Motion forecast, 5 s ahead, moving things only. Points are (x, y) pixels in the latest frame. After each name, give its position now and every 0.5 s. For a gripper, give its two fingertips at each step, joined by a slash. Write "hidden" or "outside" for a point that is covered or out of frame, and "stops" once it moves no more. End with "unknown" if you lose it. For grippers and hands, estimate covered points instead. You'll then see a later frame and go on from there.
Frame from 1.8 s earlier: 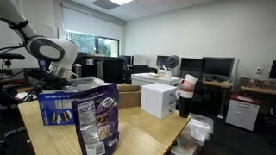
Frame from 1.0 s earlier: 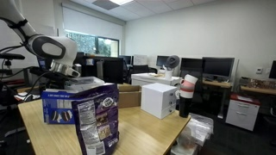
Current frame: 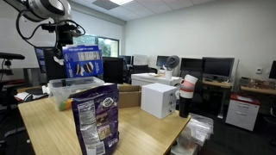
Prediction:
blue Oreo box: (82, 62) (85, 57) (82, 61) (79, 66) (79, 68) (79, 67) (80, 67) (80, 70) (79, 73) (77, 74) (75, 76)
gripper: (69, 67)/(68, 67) (72, 58)/(71, 59) (70, 64)/(69, 64) (64, 68)/(63, 68) (65, 70)/(65, 70) (66, 69)/(65, 69) (67, 68)/(66, 68) (69, 69)/(68, 69) (67, 72)/(66, 72) (63, 73)/(62, 73) (62, 74)/(61, 73)

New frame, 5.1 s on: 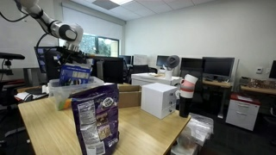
blue Oreo box: (75, 76) (73, 76) (72, 76) (71, 77) (75, 78) (79, 80) (81, 81) (83, 83) (85, 84) (88, 83) (89, 83)
gripper: (61, 76)/(61, 75) (59, 78)/(58, 78) (57, 77)/(56, 77) (57, 75)/(56, 75) (61, 76)/(61, 76) (65, 79)/(65, 79) (68, 80)/(67, 80) (69, 84)/(68, 84) (71, 83)/(71, 83) (76, 83)/(75, 83) (78, 82)/(77, 82)

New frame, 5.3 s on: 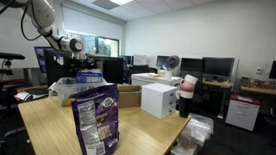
blue Oreo box: (89, 83) (87, 83) (87, 84) (88, 84) (88, 84) (88, 84) (88, 84) (86, 84) (80, 85) (77, 86) (77, 86)
clear plastic bin: (81, 91) (81, 91) (81, 91) (81, 91) (81, 91) (81, 91) (81, 91) (80, 91) (75, 93) (74, 94) (73, 94)
gripper: (78, 83)/(77, 83) (79, 85)/(75, 84) (85, 74)/(73, 73) (80, 75)/(71, 73) (62, 78)/(60, 77) (61, 79)/(61, 79) (63, 83)/(62, 83) (60, 86)/(59, 86) (61, 90)/(60, 90) (61, 87)/(60, 87) (64, 80)/(63, 80)

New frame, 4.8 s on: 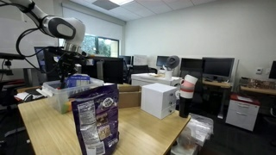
blue Oreo box: (77, 86) (76, 86) (76, 86) (75, 86) (72, 86) (69, 87) (69, 87) (68, 87) (66, 88) stops
clear plastic bin: (73, 94) (73, 94) (73, 94) (73, 94) (70, 95) (67, 95) (67, 95) (67, 95) (65, 95) stops
gripper: (62, 82)/(62, 82) (68, 80)/(68, 80) (68, 86)/(67, 86) (64, 90)/(63, 90) (60, 91)/(59, 91) (61, 92)/(60, 92) (68, 91)/(68, 91) (66, 94)/(66, 94) (63, 96)/(63, 95) (59, 101)/(59, 101) (63, 100)/(62, 100)

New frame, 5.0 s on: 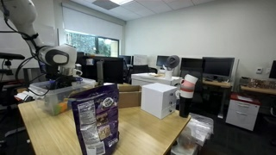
blue Oreo box: (64, 89) (65, 88) (64, 88) (62, 88) (60, 88) (59, 89) (60, 89) (60, 89) (60, 89) (62, 89) (63, 89)
gripper: (63, 100)/(62, 100) (69, 96)/(68, 96) (66, 95)/(65, 95) (58, 97)/(58, 97) (55, 97)/(55, 96) (52, 93)/(51, 92) (57, 88)/(57, 88) (57, 87)/(57, 87) (58, 86)/(58, 86) (61, 87)/(61, 87) (66, 88)/(66, 88)

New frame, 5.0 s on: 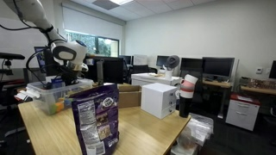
gripper: (66, 88)/(66, 88) (69, 87)/(69, 87) (76, 75)/(76, 75) (91, 72)/(90, 72) (98, 71)/(97, 71) (87, 65)/(76, 64) (99, 68)/(80, 66) (99, 96)/(84, 91) (92, 112)/(79, 105) (93, 112)/(79, 105) (99, 125)/(88, 115)

